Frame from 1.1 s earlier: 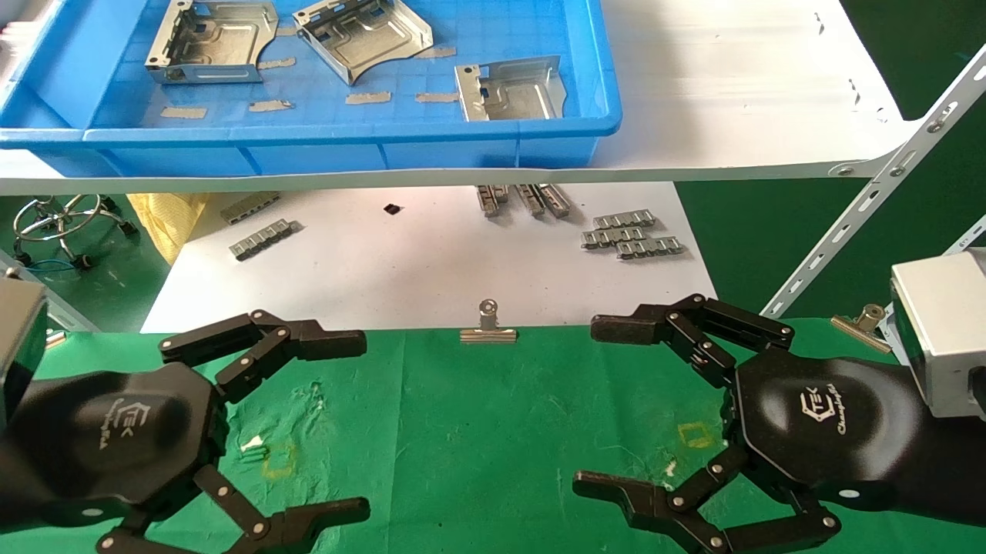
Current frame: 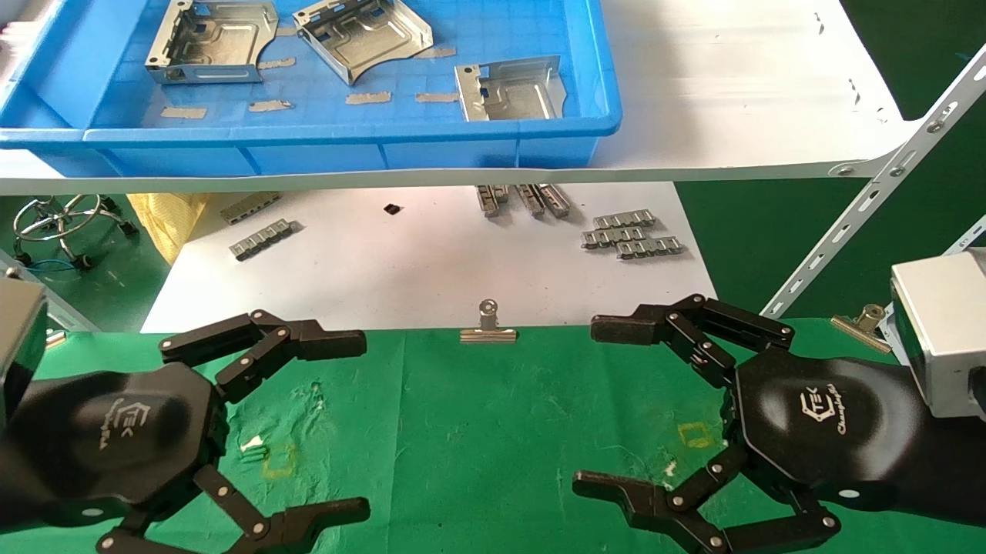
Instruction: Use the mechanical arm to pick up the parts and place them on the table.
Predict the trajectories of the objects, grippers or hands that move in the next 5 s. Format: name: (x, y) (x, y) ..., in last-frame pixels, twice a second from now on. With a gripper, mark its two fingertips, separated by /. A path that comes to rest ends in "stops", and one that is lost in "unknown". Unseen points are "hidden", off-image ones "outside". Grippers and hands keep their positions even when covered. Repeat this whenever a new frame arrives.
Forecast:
silver sheet-metal bracket: (364, 32) (364, 32) (364, 32) (364, 32) (364, 32) (364, 32) (364, 32) (364, 32) (361, 25) (367, 13) (419, 91)
robot's left gripper: (364, 488)/(361, 351) (364, 488)/(361, 351) (364, 488)/(361, 351) (365, 424)/(355, 298) (384, 73)/(340, 3) outside (373, 8)/outside (359, 2)/outside outside outside (394, 44)/(389, 32)
robot's right gripper: (584, 485)/(590, 330) (575, 470)/(582, 338) (561, 436)/(566, 362) (557, 407)/(559, 386) (557, 400)/(558, 393) (557, 400)/(558, 393) (557, 404)/(558, 389) (560, 430)/(564, 366) (573, 466)/(580, 341) (584, 484)/(590, 330) (585, 486)/(590, 329)

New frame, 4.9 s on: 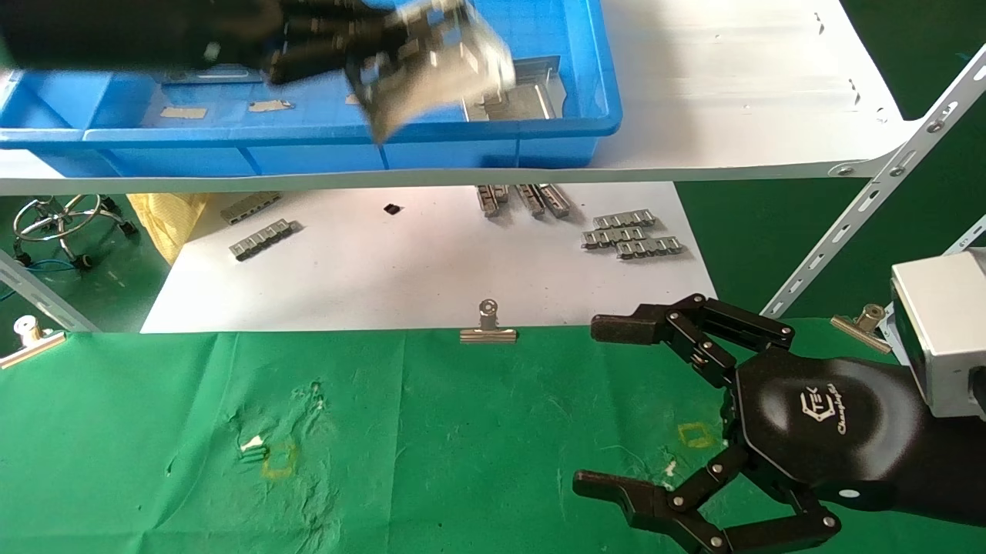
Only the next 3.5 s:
silver sheet-metal bracket: (431, 65) (349, 246) (281, 410) (279, 443) (288, 446) stops
robot's left gripper: (399, 23)/(394, 12) (329, 196)/(327, 182) (287, 379)/(287, 369) (284, 403)/(284, 393) (283, 390)/(282, 371) (267, 358)/(252, 316) (273, 367)/(251, 305) (300, 366)/(278, 292)

